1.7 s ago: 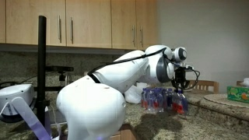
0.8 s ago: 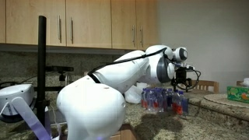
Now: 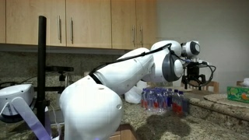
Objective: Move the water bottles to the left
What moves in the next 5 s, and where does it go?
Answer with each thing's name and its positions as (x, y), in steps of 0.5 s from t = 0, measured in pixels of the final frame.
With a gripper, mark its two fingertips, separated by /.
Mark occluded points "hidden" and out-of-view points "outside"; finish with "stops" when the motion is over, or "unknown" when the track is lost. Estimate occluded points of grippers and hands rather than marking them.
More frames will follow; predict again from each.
gripper: (199, 90)/(187, 89) (220, 90)/(204, 89) (247, 94)/(226, 92) outside/(236, 97) outside/(230, 106) outside/(232, 108) outside outside outside outside outside

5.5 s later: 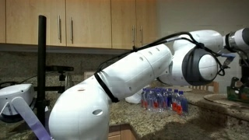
gripper: outside/(242, 99) outside/(230, 99) outside/(232, 94) outside/(234, 98) outside/(243, 101) outside/(246, 103) outside/(247, 106) outside outside outside outside

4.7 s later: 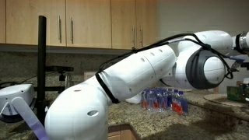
Fiji water bottle: hidden hidden hidden hidden (244, 123) (227, 119) (209, 112) (194, 108) (187, 106) stops
gripper: outside outside/(247, 106) outside outside outside/(247, 108) (231, 104)/(223, 102) (213, 100)/(207, 99) (195, 97)/(190, 96) (188, 96)/(184, 95) stops

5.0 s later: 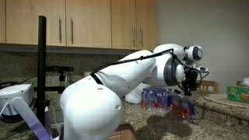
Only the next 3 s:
gripper: (189, 96)/(186, 95) (189, 96)/(186, 95) (189, 96)/(185, 95) (190, 96)/(185, 95) (193, 95)/(183, 93) (196, 91)/(185, 89) (204, 83)/(193, 82)

